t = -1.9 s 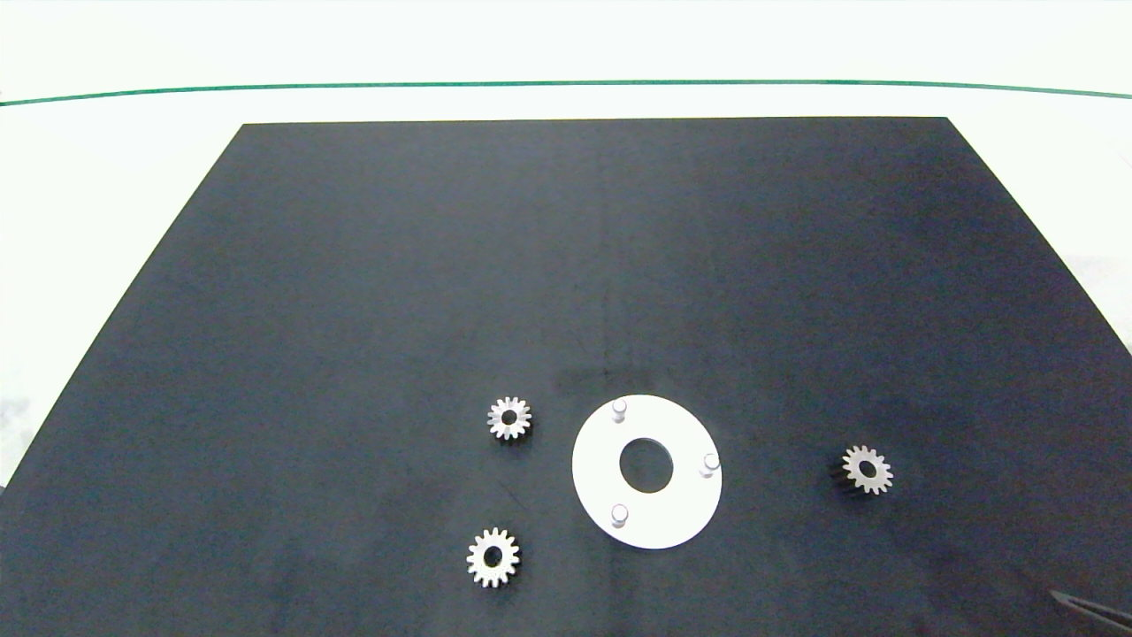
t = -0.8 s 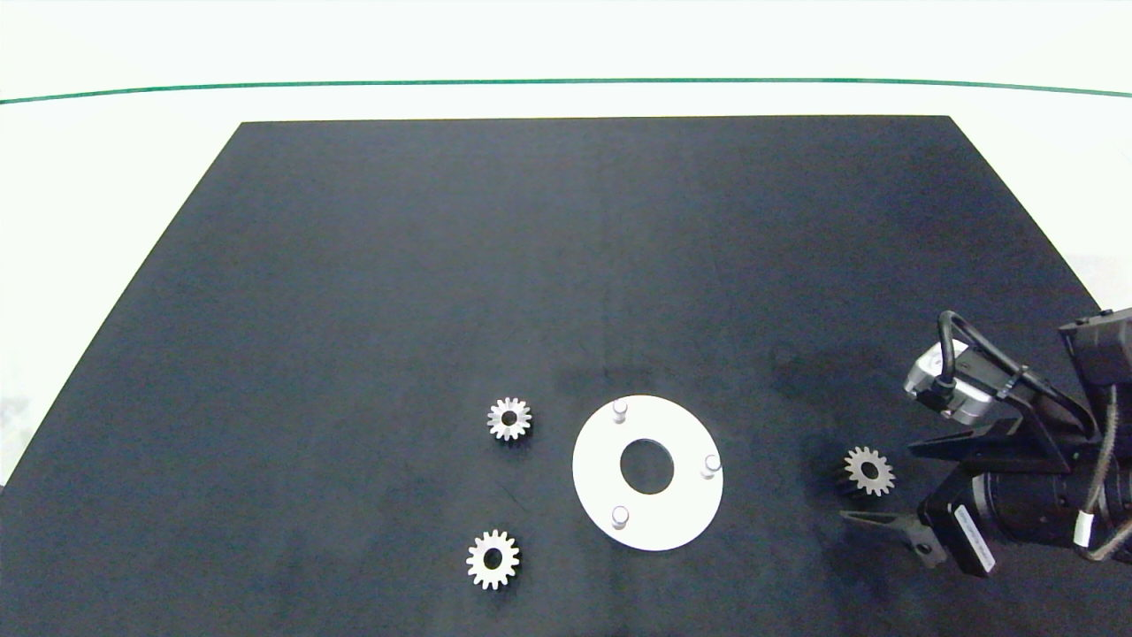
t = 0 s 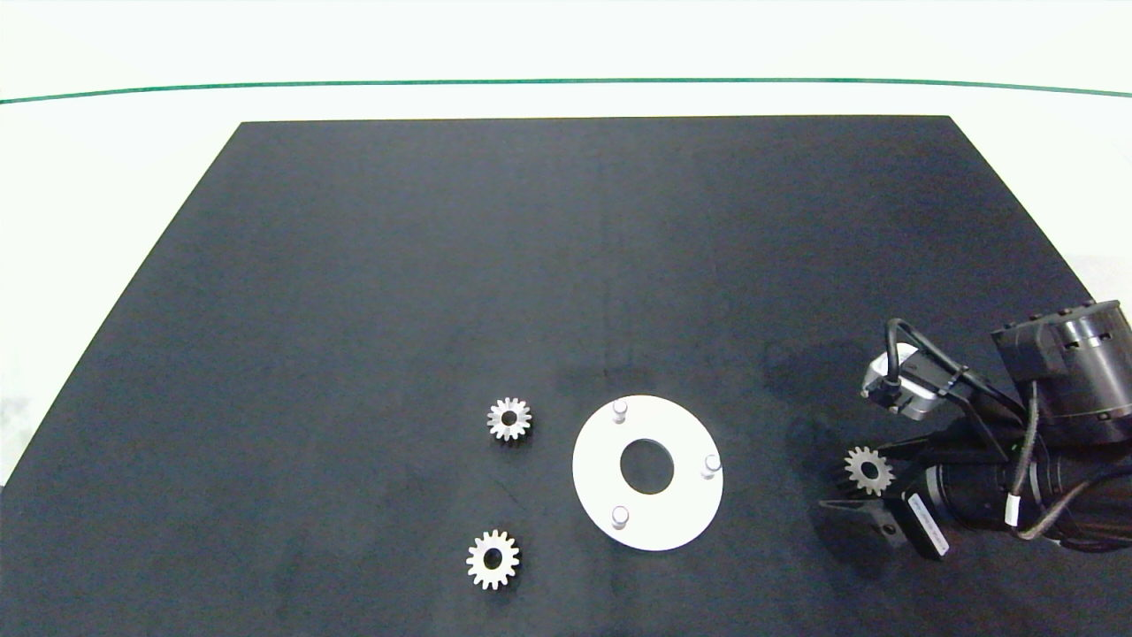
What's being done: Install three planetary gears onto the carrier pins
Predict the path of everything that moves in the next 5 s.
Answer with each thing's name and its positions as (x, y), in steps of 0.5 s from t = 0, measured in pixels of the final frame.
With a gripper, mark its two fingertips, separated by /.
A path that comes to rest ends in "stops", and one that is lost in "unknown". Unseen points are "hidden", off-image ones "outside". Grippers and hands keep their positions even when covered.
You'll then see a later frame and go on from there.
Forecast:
small silver gear: (865, 471) (865, 471) (862, 469) (856, 471) (861, 474) (860, 471) (858, 468) (803, 464) (741, 461) (727, 460) (721, 460)
robot's right gripper: (830, 498)/(885, 448) (835, 487)/(880, 448) (835, 481)/(869, 450) (839, 475)/(862, 454) (849, 475)/(863, 462) (883, 463)/(894, 451) (851, 461)/(861, 445) (765, 459)/(775, 443) (728, 460)/(737, 444) (713, 455)/(722, 440) (708, 454)/(718, 439)

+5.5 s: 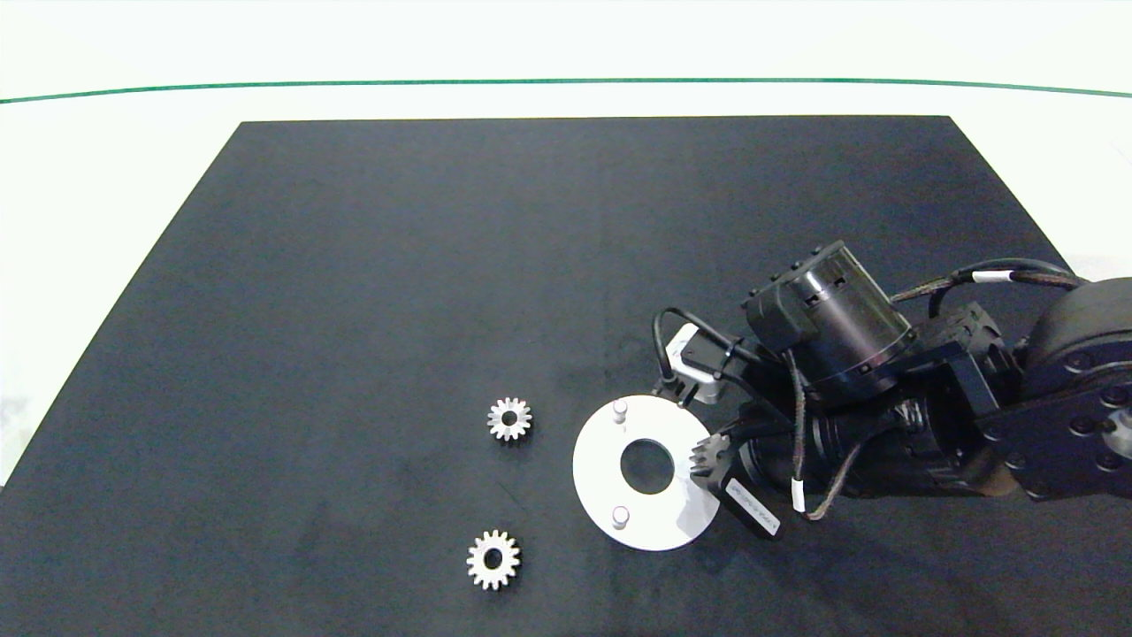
robot's left gripper: outside outside outside outside (171, 515)/outside (328, 525)/outside (392, 519)/outside (433, 514)/(492, 633) (469, 530)/outside (489, 530)/(535, 620) (493, 540)/(529, 612)
robot's right gripper: (707, 456)/(716, 442) (676, 498)/(734, 413) (711, 489)/(774, 398) (1127, 512)/outside outside stops

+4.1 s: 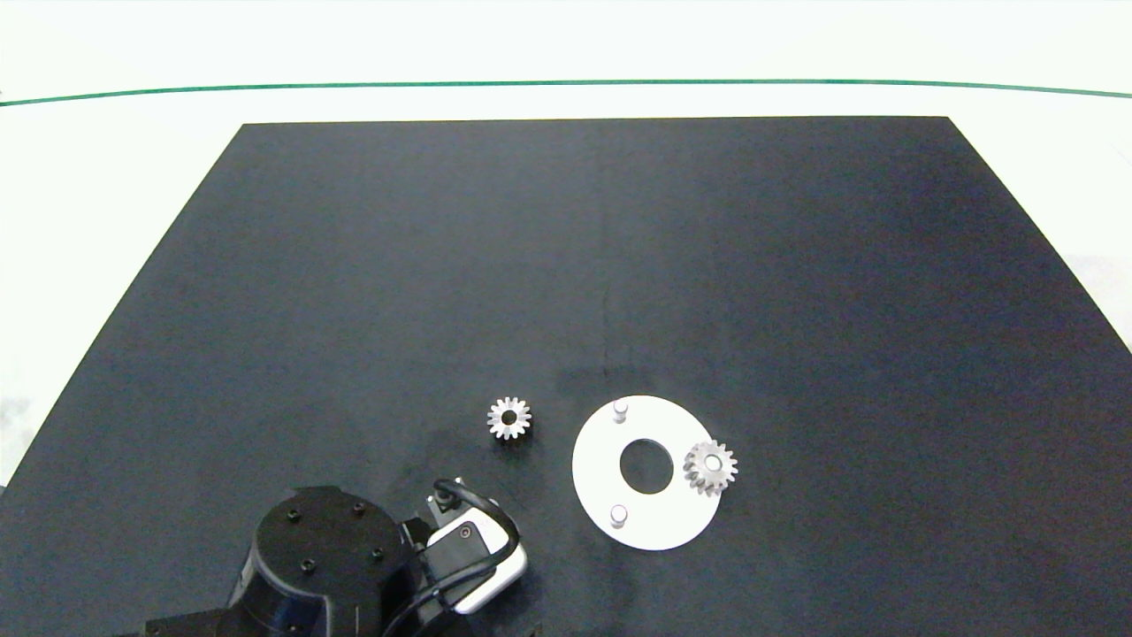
robot's left gripper: (477, 532)/outside (491, 532)/(534, 616) (494, 540)/(528, 607) (500, 551)/(524, 598) (504, 561)/(520, 592) (509, 565)/(516, 579) (531, 551)/(538, 565) (583, 526)/(591, 541) (641, 524)/(648, 538) (652, 528)/(660, 543) (633, 505)/(640, 519)

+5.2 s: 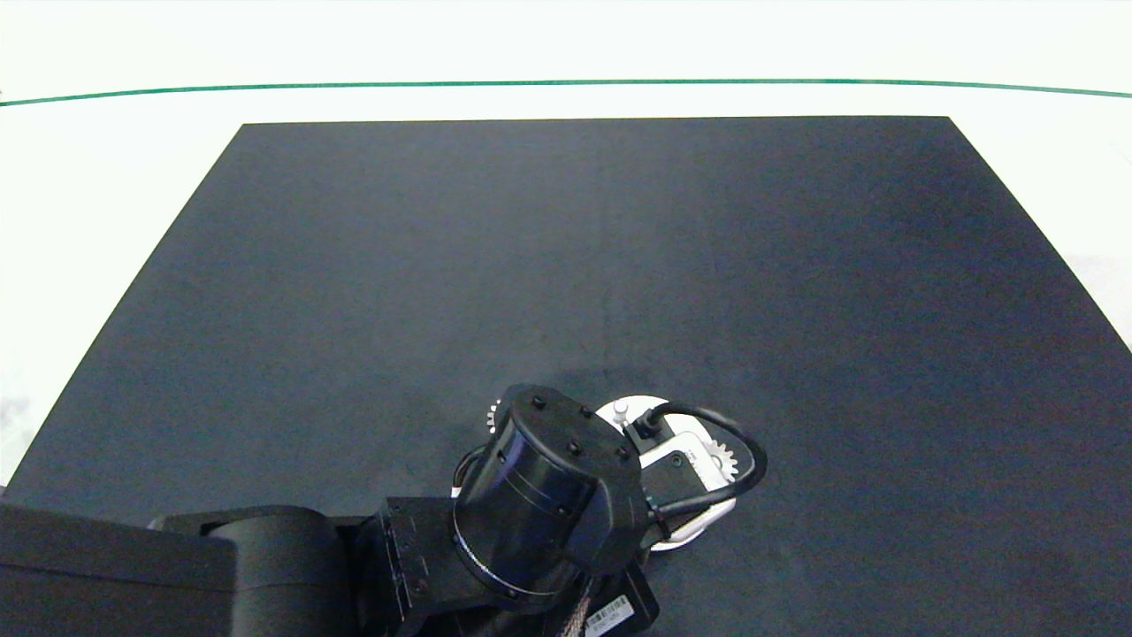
robot's left gripper: (630, 507)/(637, 521) (627, 508)/(634, 521) (622, 512)/(628, 526) (633, 506)/(640, 519) (627, 511)/(634, 525) (620, 512)/(627, 525) (598, 458)/(657, 575) (568, 434)/(627, 551) (480, 358)/(544, 462) (503, 368)/(565, 459) (504, 389)/(560, 476)

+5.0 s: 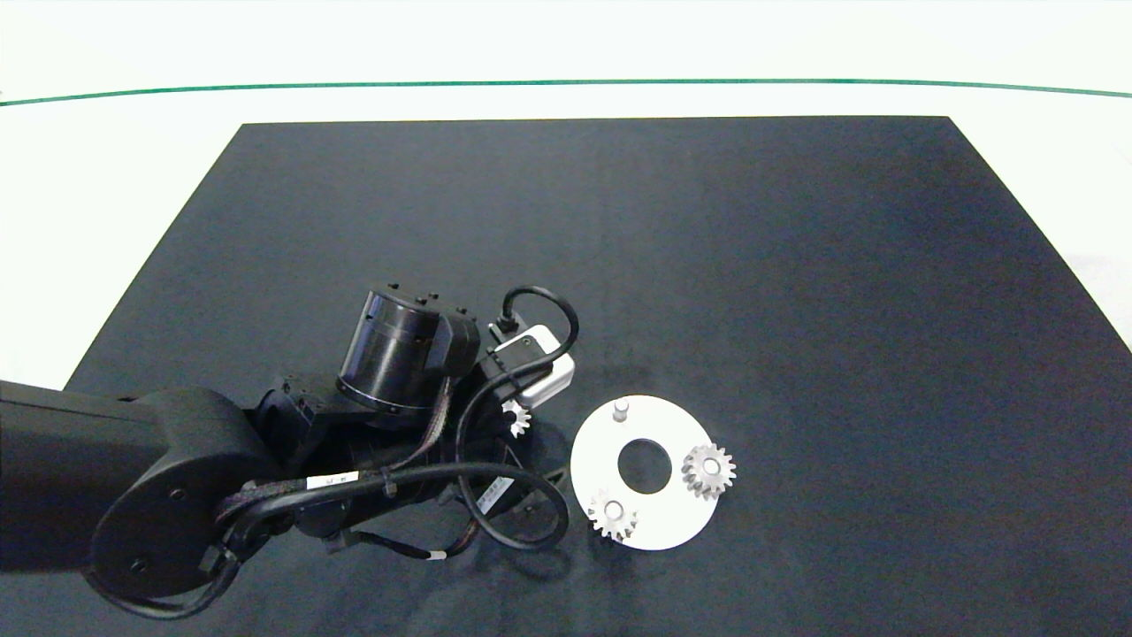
small silver gear: (509, 419) (509, 419) (509, 419) (509, 419) (509, 419) (509, 423) (508, 426) (529, 434) stops
robot's left gripper: (504, 389)/(560, 476) (498, 395)/(549, 475) (501, 401)/(543, 467) (509, 397)/(543, 449) (511, 406)/(535, 445) (505, 418)/(522, 444) (508, 428)/(516, 442) (547, 435)/(554, 449) (530, 383)/(585, 486) (506, 387)/(560, 480) (509, 397)/(561, 483)

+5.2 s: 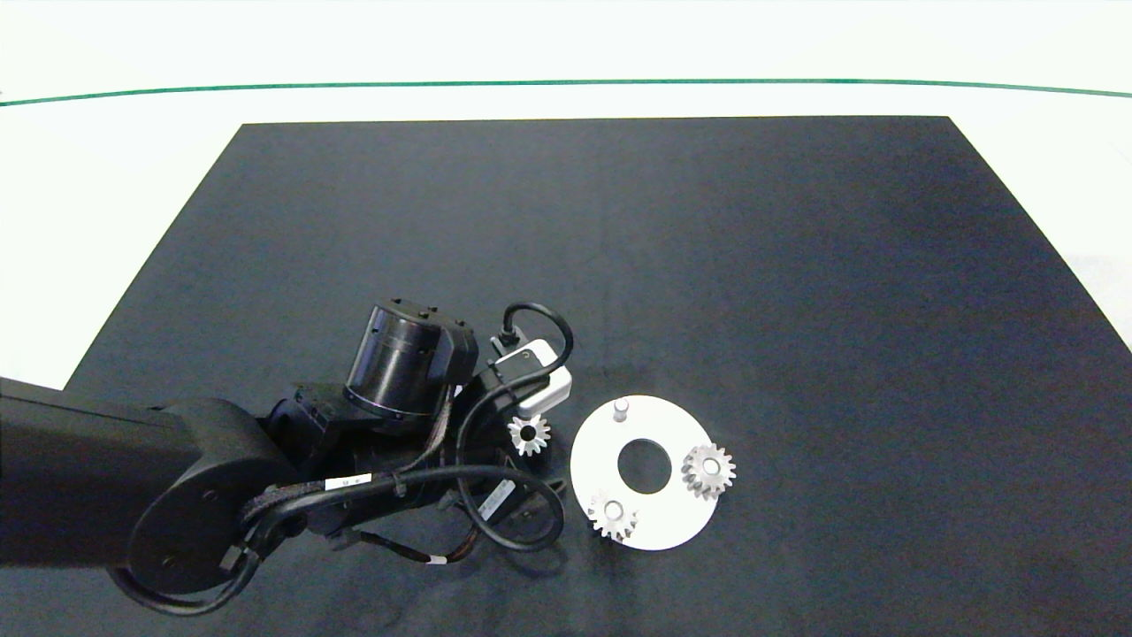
small silver gear: (529, 435) (529, 435) (529, 435) (529, 435) (528, 434) (530, 431) (534, 426) (554, 421) (603, 413) (626, 402) (624, 409)
robot's left gripper: (512, 404)/(560, 486) (513, 410)/(552, 476) (515, 415)/(547, 468) (519, 422)/(543, 462) (523, 428)/(539, 455) (526, 438)/(534, 452) (529, 443)/(530, 447) (555, 429)/(557, 432) (603, 416)/(605, 419) (630, 411)/(632, 414) (627, 418)/(629, 421)

